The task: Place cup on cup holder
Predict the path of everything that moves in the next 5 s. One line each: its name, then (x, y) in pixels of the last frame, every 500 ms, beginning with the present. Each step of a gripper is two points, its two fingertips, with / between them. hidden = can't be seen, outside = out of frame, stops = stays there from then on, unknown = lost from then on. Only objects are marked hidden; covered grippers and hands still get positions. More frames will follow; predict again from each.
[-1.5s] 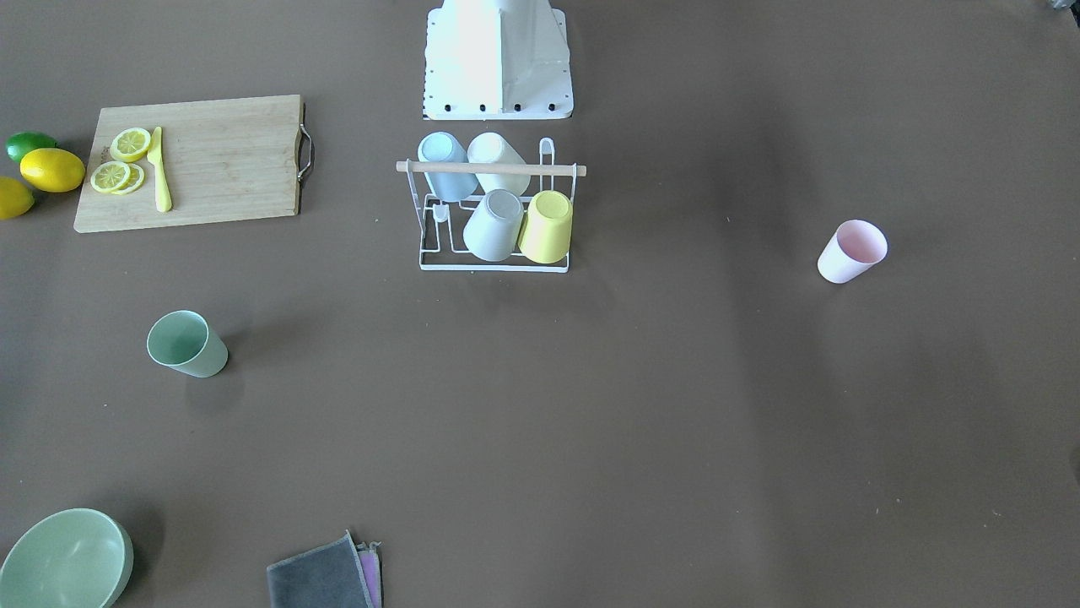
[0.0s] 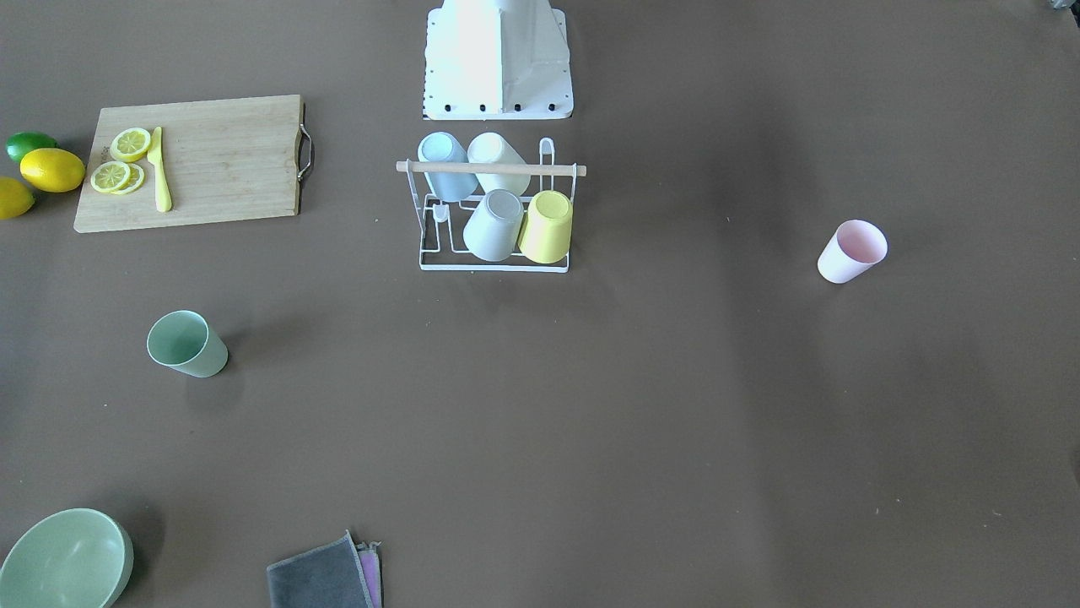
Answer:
robot's left gripper: outside outside outside outside outside outside outside outside outside/(1051, 246) outside/(1017, 246) (1039, 232)/(961, 237)
robot's right gripper: outside outside outside outside outside outside (109, 277)/(28, 307) (180, 330)/(107, 371) (231, 352)/(172, 404) (247, 335)/(203, 392) (250, 316)/(215, 372)

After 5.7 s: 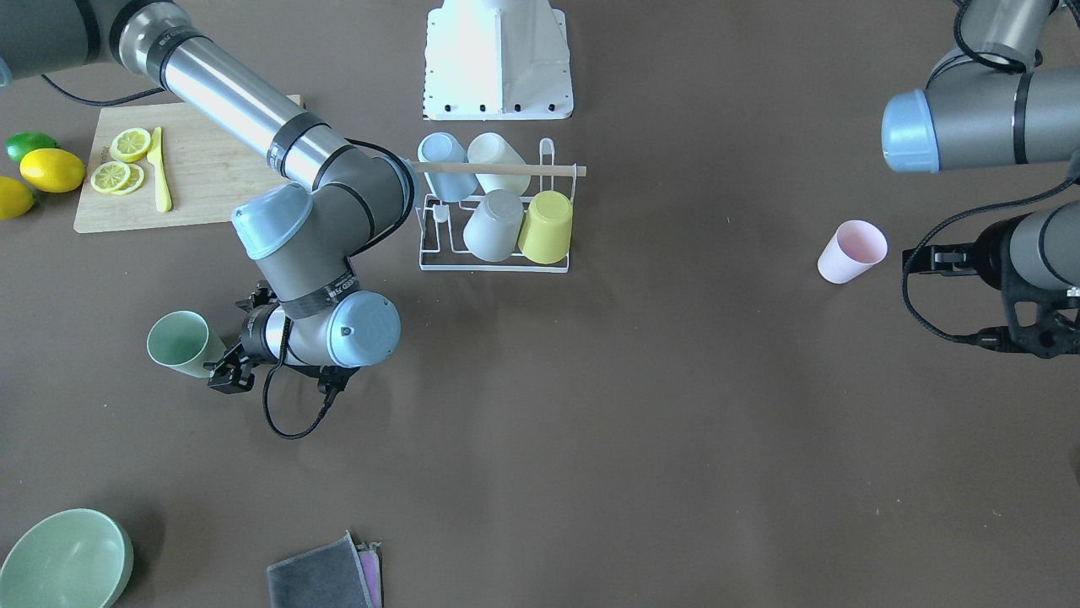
mint green cup: (186, 345) (179, 341) (177, 340) (176, 339) (168, 339) (159, 340) (147, 342) (135, 344) (83, 340) (69, 322) (64, 300)
robot's left gripper: (983, 276)/(910, 271) (939, 293)/(872, 281) (891, 288)/(831, 274) (868, 285)/(811, 269) (867, 283)/(813, 265) (871, 276)/(817, 260) (873, 271)/(818, 256) (871, 269)/(817, 256) (862, 263)/(823, 254) (865, 247)/(825, 238) (905, 237)/(859, 222)
robot's right gripper: (241, 306)/(215, 362) (233, 305)/(210, 362) (215, 312)/(196, 370) (200, 317)/(182, 376) (188, 319)/(170, 378) (178, 318)/(159, 377) (168, 318)/(150, 374) (148, 327)/(134, 371) (107, 328)/(91, 376) (75, 287)/(42, 335) (43, 263)/(5, 311)

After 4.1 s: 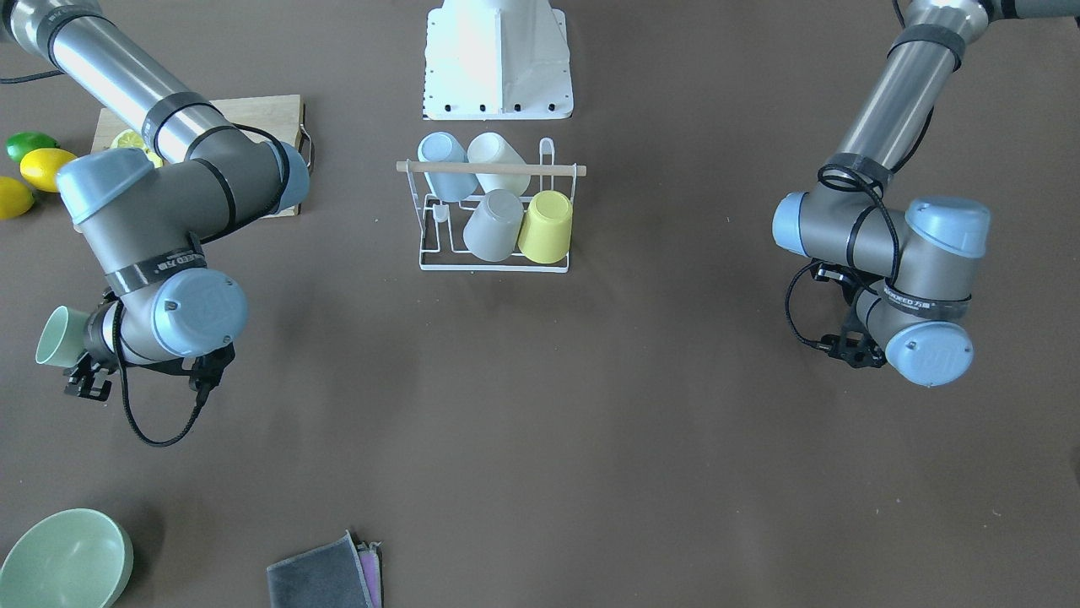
mint green cup: (73, 339) (68, 318) (63, 296) (57, 281) (50, 282) (70, 274) (93, 265) (177, 242) (236, 220) (293, 198) (346, 193)
pink cup: hidden hidden hidden (925, 203) hidden hidden (759, 296) (678, 234) (623, 170) (571, 106) (556, 113)
robot's left gripper: (862, 262)/(824, 253) (867, 243)/(826, 233) (914, 236)/(867, 221) (939, 244)/(891, 228) (923, 277)/(871, 263) (868, 335)/(814, 315) (777, 327)/(729, 299) (686, 270)/(647, 231) (608, 194)/(574, 151) (577, 129)/(545, 89) (573, 121)/(538, 85)
robot's right gripper: (99, 322)/(81, 371) (65, 280)/(30, 328) (43, 261)/(8, 310) (44, 252)/(19, 304) (37, 263)/(9, 316) (75, 269)/(50, 321) (122, 248)/(97, 298) (194, 228)/(175, 277) (262, 226)/(242, 276) (325, 194)/(303, 246) (380, 196)/(354, 248)

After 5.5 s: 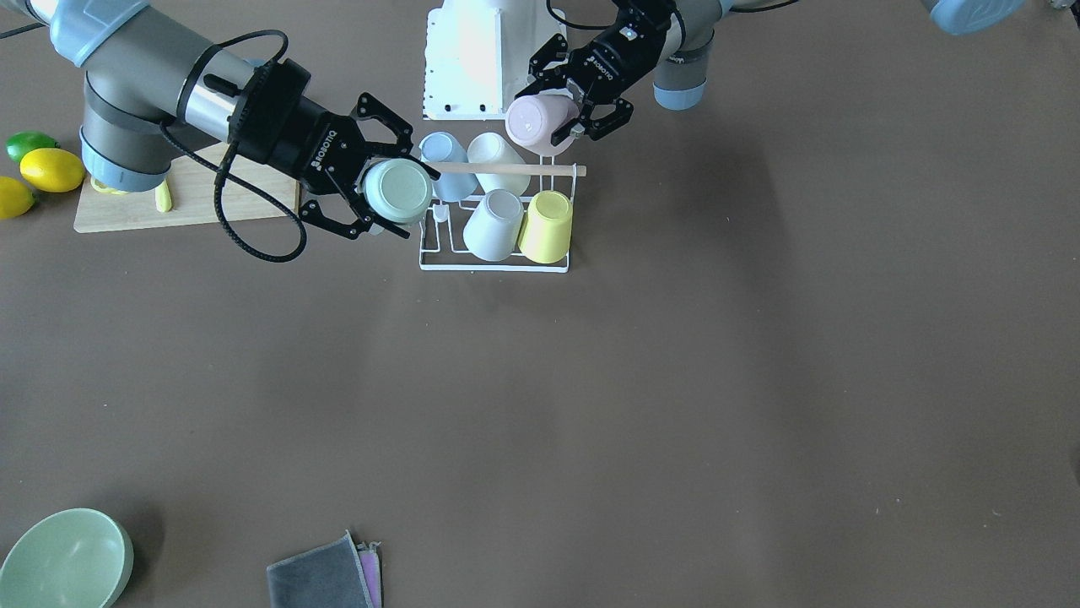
mint green cup: (395, 189) (411, 192) (427, 194) (439, 196) (439, 200) (441, 212) (444, 224) stops
pink cup: (542, 122) (542, 122) (542, 122) (541, 121) (539, 120) (540, 124) (542, 127) (544, 140) (546, 154) stops
robot's left gripper: (550, 140)/(517, 106) (547, 136)/(516, 102) (549, 137)/(518, 104) (547, 138)/(516, 105) (547, 138)/(516, 105) (548, 140)/(517, 106) (550, 148)/(519, 116) (553, 151)/(520, 118) (568, 153)/(523, 108) (579, 133)/(530, 85) (601, 178)/(549, 132)
robot's right gripper: (440, 184)/(413, 236) (481, 177)/(454, 226) (480, 188)/(454, 234) (474, 193)/(449, 237) (476, 192)/(451, 236) (478, 191)/(454, 234) (479, 175)/(447, 233) (479, 177)/(447, 235) (481, 178)/(449, 237) (470, 182)/(436, 242) (418, 199)/(376, 260)

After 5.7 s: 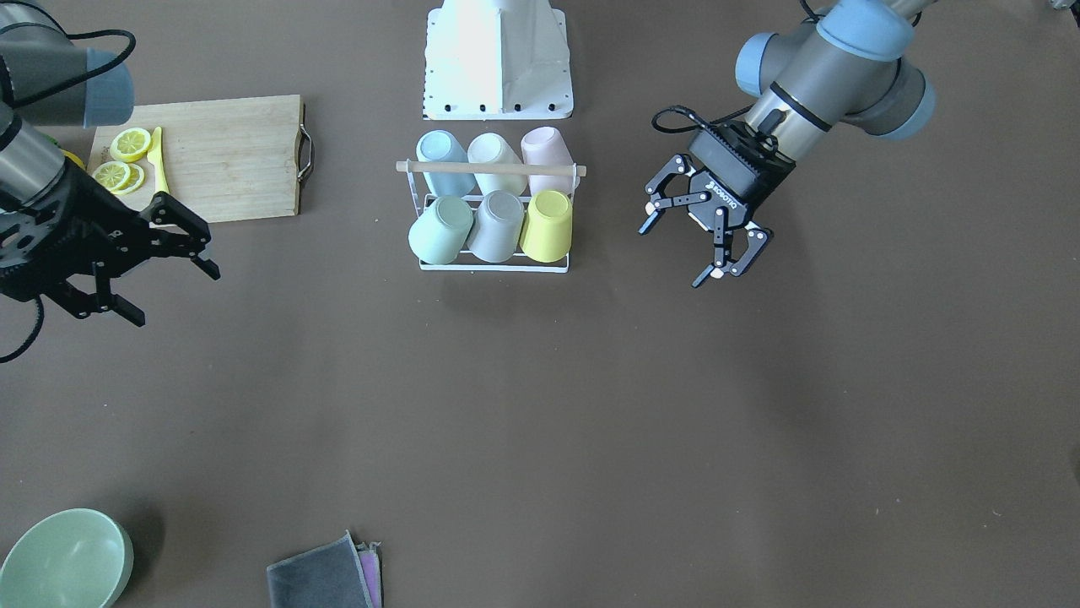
robot's left gripper: (691, 285)/(643, 237) (768, 295)/(712, 255) (862, 294)/(797, 271) (1034, 281)/(963, 278) outside/(1063, 240) outside outside stops
robot's right gripper: (221, 277)/(154, 319) (62, 271)/outside outside outside outside outside outside stops

